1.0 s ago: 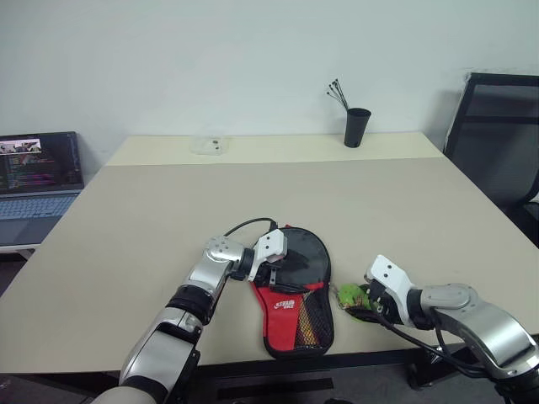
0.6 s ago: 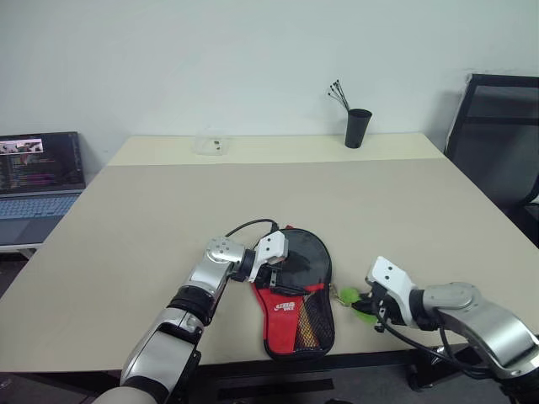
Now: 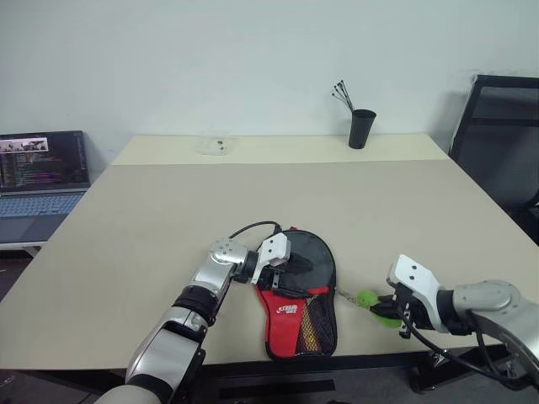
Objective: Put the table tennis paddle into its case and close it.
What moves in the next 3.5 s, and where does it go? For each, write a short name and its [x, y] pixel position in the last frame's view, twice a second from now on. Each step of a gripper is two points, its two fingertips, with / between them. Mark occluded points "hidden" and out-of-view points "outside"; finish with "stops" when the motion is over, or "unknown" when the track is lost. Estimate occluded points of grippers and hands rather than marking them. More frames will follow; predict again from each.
green plush zipper charm: [378, 307] [370, 330] [367, 345] [362, 386] [349, 382] [336, 378] [334, 378] [353, 385]
red and black paddle case: [298, 293] [301, 295] [304, 298] [308, 300] [308, 301] [309, 302] [304, 302] [298, 298]
left gripper: [313, 267]/[313, 295] [316, 269]/[316, 299] [319, 273]/[319, 302] [323, 276]/[323, 305] [324, 276]/[324, 305] [325, 277]/[325, 305] [299, 268]/[305, 296] [243, 249]/[260, 271]
right gripper: [373, 299]/[369, 309] [365, 320]/[359, 331] [364, 337]/[358, 349] [365, 375]/[359, 387] [362, 334]/[355, 350] [358, 293]/[350, 313] [352, 249]/[342, 266] [353, 232]/[343, 246]

